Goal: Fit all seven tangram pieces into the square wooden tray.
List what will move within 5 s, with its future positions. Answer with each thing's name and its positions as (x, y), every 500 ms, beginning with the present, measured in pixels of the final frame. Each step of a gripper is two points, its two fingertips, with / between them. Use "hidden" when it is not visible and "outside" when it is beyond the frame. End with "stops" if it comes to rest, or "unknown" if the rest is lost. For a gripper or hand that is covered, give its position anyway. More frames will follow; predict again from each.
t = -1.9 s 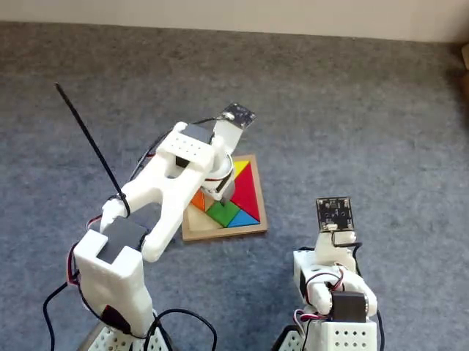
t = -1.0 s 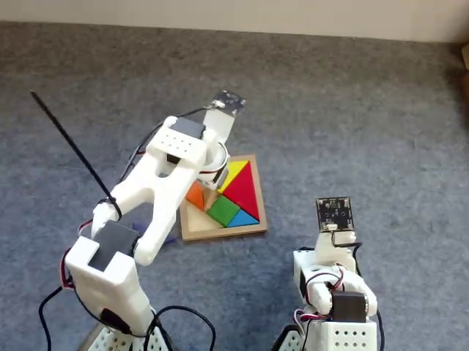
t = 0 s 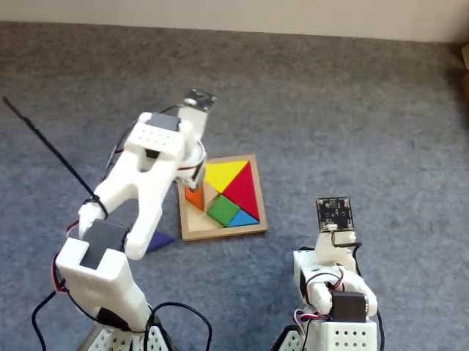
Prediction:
purple triangle piece: (151, 238) (151, 238) (151, 238) (151, 238) (151, 238) (151, 238) (151, 237) (150, 230) (150, 223) (150, 218) (152, 216)
left gripper: (193, 192)/(188, 185) (208, 201)/(202, 195) (191, 208)/(185, 200) (160, 227)/(150, 213) (148, 258)/(134, 228) (143, 265)/(136, 223) (145, 260)/(140, 221) (146, 250)/(142, 217) (147, 240)/(144, 213) (148, 233)/(145, 209) (150, 230)/(145, 207)

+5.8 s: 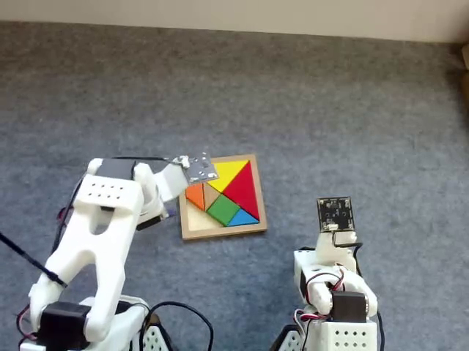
purple triangle piece: (154, 213) (189, 210) hidden hidden (199, 219) stops
left gripper: (152, 224)/(146, 203) (190, 222)/(183, 201) (199, 230)/(190, 208) (200, 231)/(190, 208) (202, 233)/(190, 209) (188, 237)/(169, 212) (174, 240)/(148, 214) (177, 235)/(149, 212) (180, 227)/(161, 209) (185, 219)/(172, 205) (187, 215)/(175, 203)

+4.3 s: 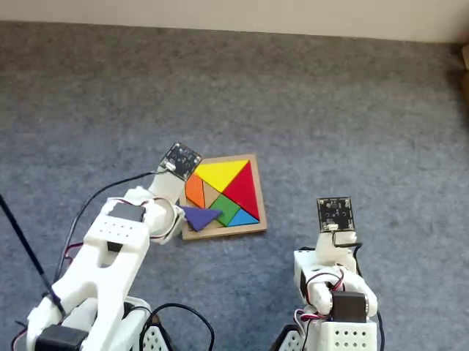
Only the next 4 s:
left gripper: (182, 222)/(168, 207) (190, 216)/(178, 203) (182, 214)/(171, 202) (167, 207)/(152, 195) (152, 204)/(136, 194) (144, 213)/(129, 204) (142, 231)/(128, 222) (141, 246)/(128, 238) (141, 246)/(128, 238)

